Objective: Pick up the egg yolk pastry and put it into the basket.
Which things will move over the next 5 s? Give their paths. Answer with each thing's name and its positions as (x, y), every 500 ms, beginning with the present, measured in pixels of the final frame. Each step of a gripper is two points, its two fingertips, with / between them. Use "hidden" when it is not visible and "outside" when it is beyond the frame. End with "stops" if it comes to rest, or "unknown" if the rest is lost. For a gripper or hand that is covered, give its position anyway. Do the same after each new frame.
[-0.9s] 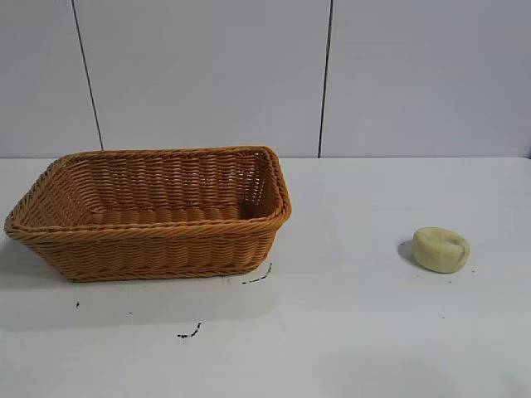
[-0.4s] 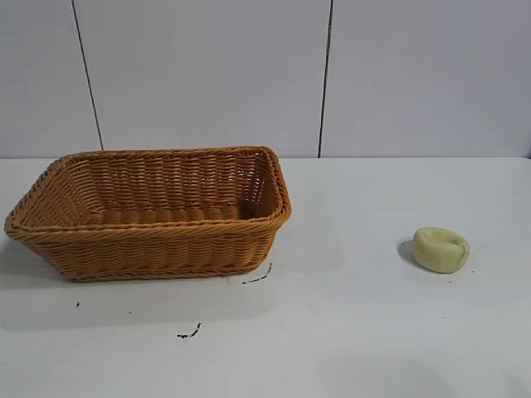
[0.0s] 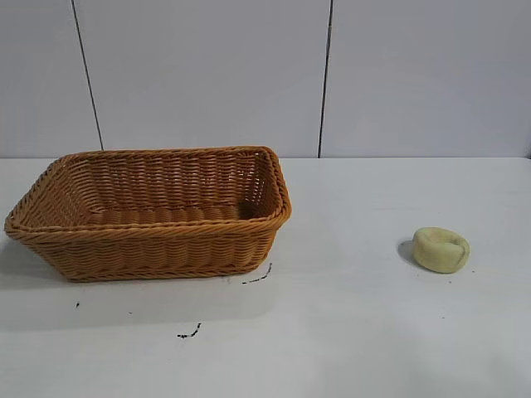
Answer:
pale yellow egg yolk pastry: (441, 250) (441, 250) (441, 250) (441, 250) (441, 250) (441, 250) (440, 248) (451, 171) (379, 134) (240, 129) (167, 185)
robot's right gripper: outside outside (494, 179)/outside (424, 208)/(473, 206) (406, 242)/(453, 239) (404, 248)/(448, 246) (423, 248)/(433, 247) (446, 174)/(455, 174) (384, 108)/(392, 108) (222, 108)/(231, 107) (149, 196)/(161, 193)

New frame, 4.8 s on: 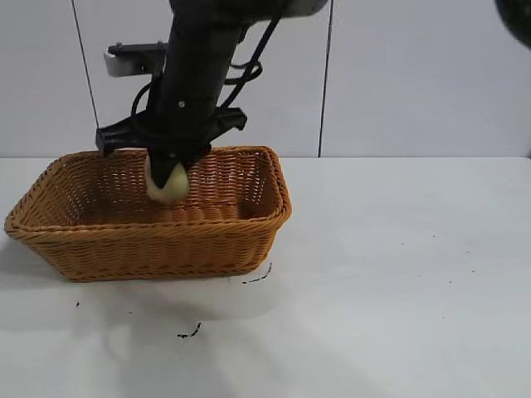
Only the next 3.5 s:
pale yellow egg yolk pastry: (167, 177) (166, 201) (166, 216) stops
robot's right gripper: (156, 174)/(165, 172) (135, 195)/(174, 186) (217, 118)/(254, 115) (365, 117)/(405, 117) (394, 97)/(437, 100) (493, 60)/outside outside outside

